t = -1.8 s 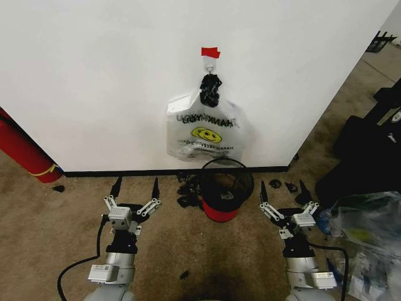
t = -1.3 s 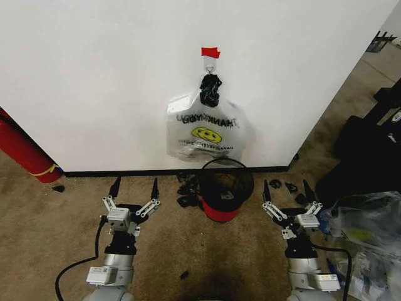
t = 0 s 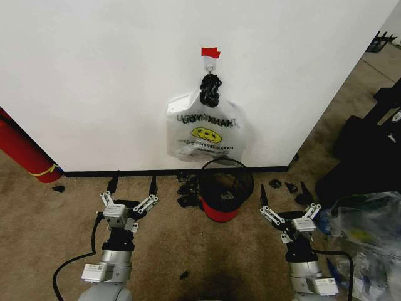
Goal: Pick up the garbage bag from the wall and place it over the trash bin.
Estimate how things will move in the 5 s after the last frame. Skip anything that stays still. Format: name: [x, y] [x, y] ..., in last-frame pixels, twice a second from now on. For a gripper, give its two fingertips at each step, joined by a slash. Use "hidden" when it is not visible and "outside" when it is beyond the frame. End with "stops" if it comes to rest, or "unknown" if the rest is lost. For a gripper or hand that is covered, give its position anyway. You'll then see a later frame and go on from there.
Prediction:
robot's left gripper: [119, 172]/[153, 175] [120, 173]/[154, 176] [129, 171]/[162, 175] [133, 173]/[165, 178] stops
robot's right gripper: [298, 185]/[264, 188] [292, 172]/[259, 177] [285, 158]/[254, 165] [258, 135]/[231, 143] [236, 117]/[210, 123] [223, 102]/[203, 106] [222, 102]/[207, 106] [218, 103]/[210, 105] [219, 101]/[214, 102] [217, 101]/[215, 101] [217, 106]/[217, 106]

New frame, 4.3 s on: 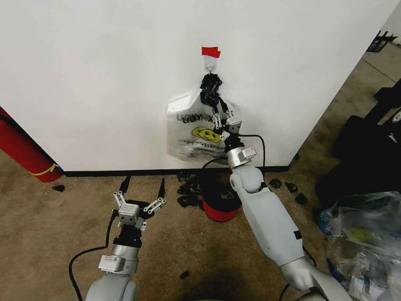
clear smiley plastic bag with blue handles: [206, 127] [207, 127] [208, 128] [210, 130] [217, 139] [219, 145] [222, 150] [221, 151] [217, 148] [219, 155] [209, 144]
robot's left gripper: [131, 174]/[162, 179] [132, 174]/[163, 179] [131, 174]/[162, 179] [130, 174]/[162, 179] [128, 177]/[161, 182] [128, 176]/[162, 181] [125, 175]/[158, 179] stops
robot's right gripper: [219, 100]/[213, 101] [216, 102]/[216, 102] [221, 116]/[221, 116] [223, 144]/[223, 144] [233, 179]/[233, 179] [234, 207]/[234, 208] [236, 221]/[236, 221] [241, 202]/[237, 205] [256, 191]/[240, 203] [255, 213]/[241, 237] [257, 191]/[237, 211]

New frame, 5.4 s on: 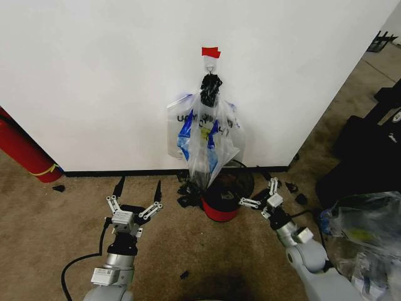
clear smiley plastic bag with blue handles: [206, 141] [206, 142] [206, 142] [209, 142] [212, 142] [221, 147] [223, 147] [222, 145] [224, 145] [222, 146] [220, 147]
robot's left gripper: [125, 177]/[158, 182] [125, 175]/[157, 179] [123, 173]/[155, 177] [123, 174]/[155, 178] [122, 174]/[155, 179] [125, 177]/[156, 180] [153, 171]/[178, 177] [184, 163]/[205, 174] [187, 151]/[208, 155] [188, 150]/[210, 156] [187, 148]/[200, 150]
robot's right gripper: [256, 169]/[234, 184] [231, 161]/[214, 179] [220, 155]/[206, 169] [214, 160]/[209, 165] [222, 159]/[222, 159] [250, 165]/[250, 165] [254, 164]/[254, 164] [247, 161]/[247, 161] [247, 161]/[247, 162] [249, 161]/[248, 161] [251, 162]/[251, 162]

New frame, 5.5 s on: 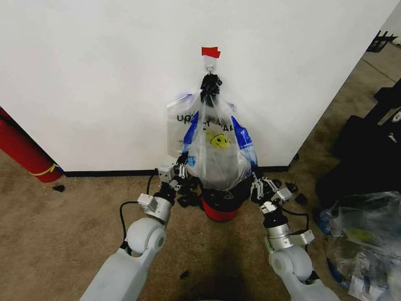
clear smiley plastic bag with blue handles: [219, 148] [218, 160] [224, 163] [224, 160] [230, 163] [237, 167] [235, 169] [230, 172] [226, 174] [224, 173] [231, 177]
robot's left gripper: [187, 152]/[188, 152] [175, 167]/[175, 167] [180, 170]/[181, 170] [175, 153]/[175, 153] [179, 142]/[179, 142] [195, 159]/[195, 159] [179, 146]/[179, 146] [190, 161]/[190, 161] [198, 181]/[198, 182] [195, 185]/[195, 185] [199, 187]/[199, 187]
robot's right gripper: [252, 163]/[252, 163] [263, 190]/[263, 190] [275, 185]/[274, 185] [275, 170]/[275, 170] [301, 152]/[300, 152] [294, 157]/[294, 157] [273, 163]/[273, 163] [268, 162]/[268, 162] [262, 183]/[262, 183] [254, 175]/[254, 175] [267, 189]/[267, 189]

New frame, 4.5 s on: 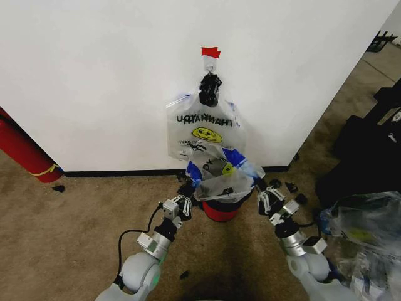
clear smiley plastic bag with blue handles: [224, 173] [231, 177] [235, 179] [234, 181] [232, 185] [230, 188] [230, 191] stops
robot's left gripper: [195, 185]/[195, 185] [199, 187]/[199, 187] [211, 197]/[211, 197] [197, 194]/[197, 194] [197, 198]/[197, 198] [195, 202]/[195, 202] [194, 203]/[194, 203] [192, 209]/[196, 212] [174, 208]/[188, 221] [164, 179]/[186, 191] [187, 163]/[206, 170]
robot's right gripper: [254, 175]/[254, 175] [267, 189]/[267, 189] [274, 189]/[274, 189] [281, 194]/[281, 194] [277, 193]/[277, 193] [269, 185]/[268, 185] [264, 181]/[263, 181] [271, 183]/[267, 184] [285, 195]/[268, 201] [300, 158]/[272, 167] [362, 138]/[320, 140]

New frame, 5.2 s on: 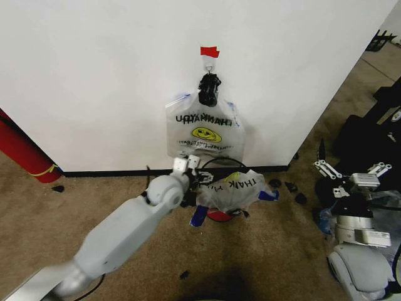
clear smiley plastic bag with blue handles: [232, 193] [232, 193] [236, 195] [228, 195] [212, 193] [204, 203] [204, 212] [209, 217] [214, 221] stops
black mesh trash bin with red base: [225, 189] [225, 189] [225, 191] [214, 192] [196, 192] [187, 204] [187, 212] [191, 214] [194, 217] stops
robot's left gripper: [193, 165]/[212, 171] [203, 163]/[219, 170] [206, 167]/[213, 170] [199, 179]/[199, 179] [173, 186]/[173, 186] [157, 213]/[158, 212] [167, 217]/[167, 217] [164, 216]/[170, 213] [201, 184]/[222, 194] [226, 213]/[245, 237] [218, 213]/[232, 239]
robot's right gripper: [368, 141]/[324, 142] [372, 147]/[328, 147] [376, 148]/[330, 147] [369, 148]/[325, 147] [363, 147]/[320, 146] [370, 145]/[328, 142] [372, 144]/[329, 140] [365, 146]/[324, 142] [355, 155]/[317, 151] [359, 153]/[322, 150] [364, 153]/[326, 149]

